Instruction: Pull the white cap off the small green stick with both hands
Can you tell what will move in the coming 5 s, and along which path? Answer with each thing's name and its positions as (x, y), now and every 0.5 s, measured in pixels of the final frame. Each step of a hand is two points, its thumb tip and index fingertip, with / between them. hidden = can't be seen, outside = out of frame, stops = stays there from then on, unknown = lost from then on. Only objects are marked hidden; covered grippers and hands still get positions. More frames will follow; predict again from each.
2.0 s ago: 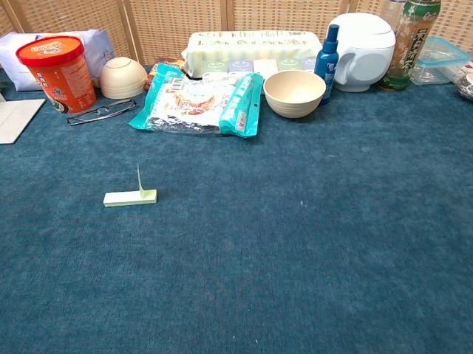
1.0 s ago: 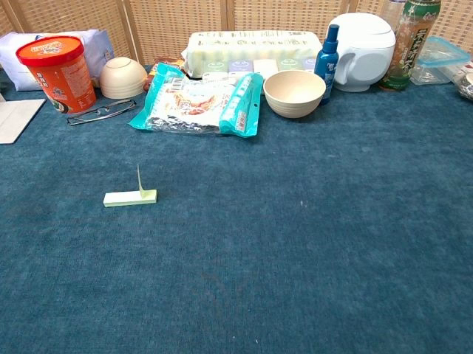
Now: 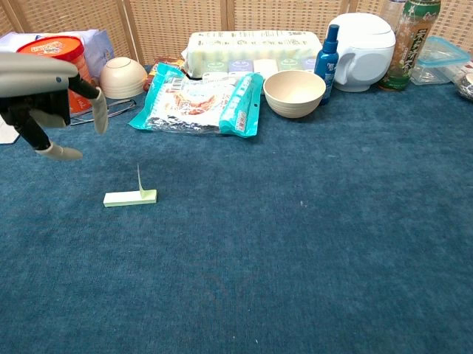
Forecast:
light green sticky note pad: (130, 198) (130, 198) (130, 198) (130, 198) (130, 198) (130, 198) (131, 198) (129, 197) (123, 171) (107, 128) (100, 103)
single pale green sticky note: (142, 185) (142, 185) (142, 185) (142, 185) (142, 185) (142, 185) (142, 185) (140, 187) (137, 164) (119, 121) (108, 93)
left robot hand: (80, 156)/(101, 131) (89, 189)/(107, 164) (101, 205)/(117, 181) (107, 207)/(120, 186) (109, 208)/(120, 189) (111, 206)/(120, 190) (112, 206)/(120, 190) (112, 206)/(118, 190) (105, 179)/(113, 163) (88, 135)/(97, 120) (80, 110)/(90, 92)

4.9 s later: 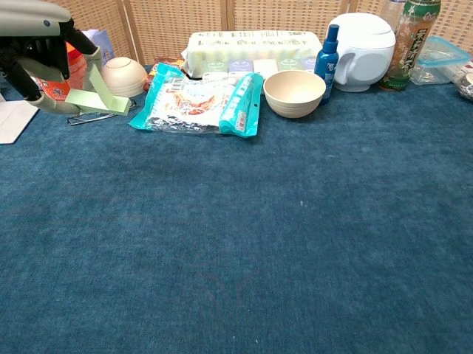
light green sticky note pad: (98, 103) (109, 104) (125, 113) (132, 103) (132, 100) (140, 100) (145, 100) (148, 99) (154, 100) (166, 103) (180, 109)
single pale green sticky note: (106, 93) (116, 94) (133, 104) (142, 97) (143, 95) (150, 95) (156, 94) (158, 93) (165, 95) (179, 98) (194, 105)
left robot hand: (78, 111)/(87, 93) (89, 109)/(103, 90) (103, 115)/(118, 97) (110, 107)/(124, 89) (109, 103)/(124, 86) (117, 104)/(132, 86) (122, 103)/(137, 86) (125, 101)/(139, 85) (130, 102)/(145, 86) (143, 105)/(159, 89) (158, 111)/(173, 95)
right robot hand: outside (469, 130)/(446, 60) (436, 119)/(415, 52) (426, 107)/(408, 40) (420, 102)/(400, 36) (389, 98)/(363, 39) (364, 103)/(335, 51) (350, 105)/(320, 57) (329, 112)/(301, 61) (303, 119)/(280, 81) (285, 110)/(266, 76)

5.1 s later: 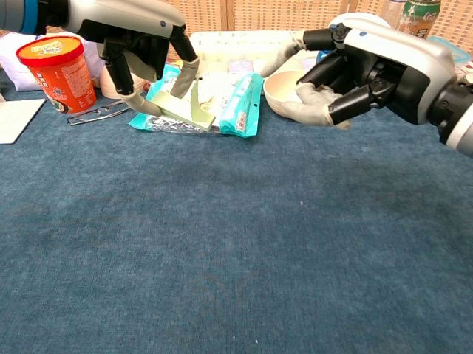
light green sticky note pad: (183, 111) (197, 109) (205, 111) (208, 109) (209, 115) (210, 119) (212, 118) (211, 118) stops
single pale green sticky note: (197, 107) (212, 105) (222, 107) (225, 105) (225, 109) (227, 113) stops
left robot hand: (160, 112)/(176, 97) (174, 110)/(189, 94) (182, 112)/(198, 96) (185, 111)/(200, 95) (184, 117)/(200, 101) (185, 120)/(202, 105) (188, 120)/(204, 104) (187, 120)/(203, 103) (186, 121)/(202, 105) stops
right robot hand: (282, 107)/(263, 74) (265, 107)/(245, 73) (252, 107)/(231, 76) (239, 114)/(222, 87) (241, 109)/(227, 86) (235, 104)/(223, 84) (231, 106)/(219, 90) (234, 108)/(225, 97) (234, 106)/(229, 98) stops

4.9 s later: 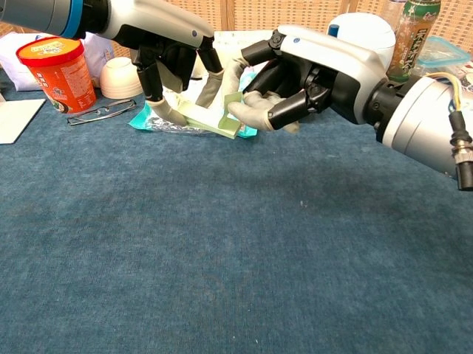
light green sticky note pad: (209, 119) (201, 117) (191, 117) (167, 122) (139, 116) (122, 117) (129, 121) (130, 191) stops
single pale green sticky note: (229, 114) (232, 111) (235, 110) (244, 119) (279, 118) (287, 190) stops
left robot hand: (186, 122)/(201, 107) (180, 123)/(196, 106) (172, 125)/(189, 106) (148, 127)/(163, 111) (120, 120)/(132, 103) (104, 122)/(115, 107) (111, 126)/(116, 111) (129, 108)/(118, 100) (88, 87)/(92, 83) (18, 55)/(42, 51) outside
right robot hand: (230, 107)/(228, 100) (233, 107)/(231, 100) (237, 109)/(235, 101) (246, 109)/(243, 102) (280, 108)/(277, 102) (335, 117)/(307, 64) (374, 115)/(347, 63) (392, 107)/(365, 55) (399, 106)/(372, 53) (406, 105)/(381, 49) (446, 107)/(421, 44)

